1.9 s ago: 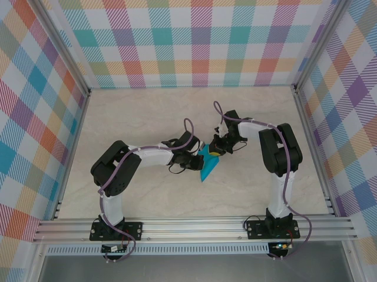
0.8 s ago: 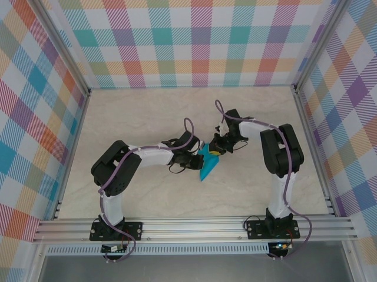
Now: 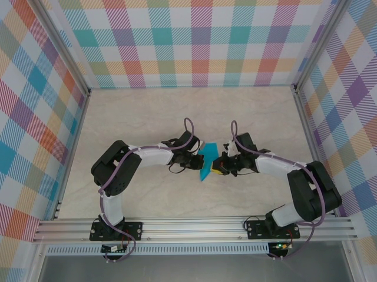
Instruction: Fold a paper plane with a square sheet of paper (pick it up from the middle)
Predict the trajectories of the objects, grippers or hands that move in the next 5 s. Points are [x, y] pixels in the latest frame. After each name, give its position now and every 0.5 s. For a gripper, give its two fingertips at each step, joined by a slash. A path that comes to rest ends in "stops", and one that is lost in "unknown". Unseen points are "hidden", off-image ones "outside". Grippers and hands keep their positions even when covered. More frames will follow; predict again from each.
robot's right gripper: [211, 169]/[211, 169] [202, 174]/[202, 174] [204, 178]/[204, 178] [203, 175]/[203, 175] [210, 165]/[210, 165] [210, 149]/[210, 149] [210, 152]/[210, 152] [210, 152]/[210, 152] [210, 152]/[210, 152] [210, 151]/[210, 151] [210, 172]/[210, 172]

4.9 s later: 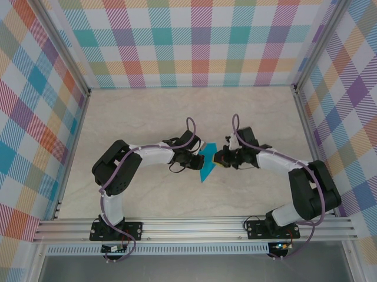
robot's right gripper: [212, 161]/[212, 161] [203, 178]/[203, 178] [202, 179]/[202, 179] [201, 180]/[201, 180] [202, 180]/[202, 180] [202, 174]/[202, 174] [205, 169]/[205, 169] [207, 169]/[207, 169] [210, 162]/[210, 162] [212, 163]/[212, 163] [213, 160]/[213, 160]

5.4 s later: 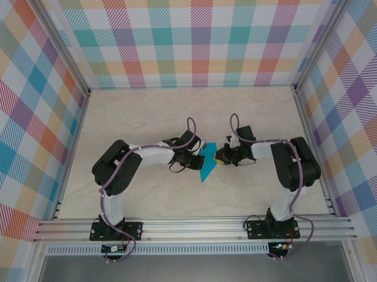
robot's left gripper: [201, 166]/[201, 166] [200, 166]/[200, 166] [199, 166]/[201, 167] [193, 157]/[198, 158] [199, 162]/[199, 162] [200, 164]/[200, 164] [199, 165]/[199, 165] stops
robot's right gripper: [214, 159]/[214, 159] [216, 158]/[216, 158] [216, 153]/[216, 153] [208, 163]/[208, 163] [207, 166]/[207, 166] [210, 166]/[211, 167] [215, 166]/[218, 168] [212, 165]/[215, 168] [213, 164]/[217, 167] [212, 162]/[215, 165] [208, 160]/[212, 163]

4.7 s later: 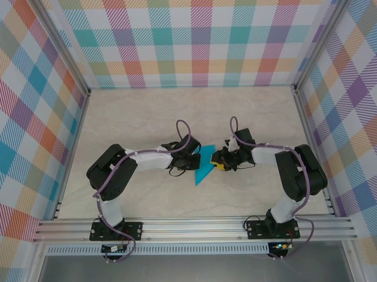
robot's left gripper: [196, 165]/[196, 165] [196, 165]/[197, 165] [194, 164]/[200, 164] [199, 174]/[208, 176] [196, 175]/[204, 176] [198, 176]/[202, 176] [199, 176]/[201, 176] [197, 177]/[197, 177] [195, 179]/[195, 179] [194, 177]/[194, 177] [192, 176]/[192, 176]
robot's right gripper: [210, 162]/[214, 165] [207, 162]/[209, 163] [207, 164]/[207, 164] [207, 164]/[207, 164] [207, 164]/[207, 164] [207, 164]/[207, 164] [207, 164]/[207, 164] [208, 160]/[211, 162] [213, 153]/[217, 155] [205, 164]/[206, 164] [196, 164]/[197, 164]

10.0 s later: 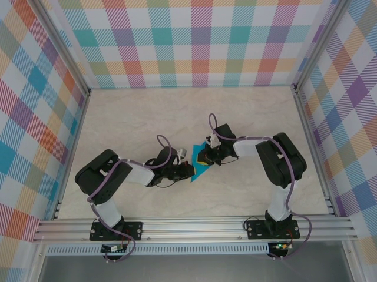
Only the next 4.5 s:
robot's left gripper: [195, 172]/[195, 172] [195, 172]/[195, 172] [195, 171]/[195, 171] [195, 171]/[197, 170] [193, 172]/[194, 171] [193, 173]/[193, 173] [191, 173]/[192, 173] [190, 175]/[191, 174] [184, 177]/[187, 176] [196, 166]/[199, 165]

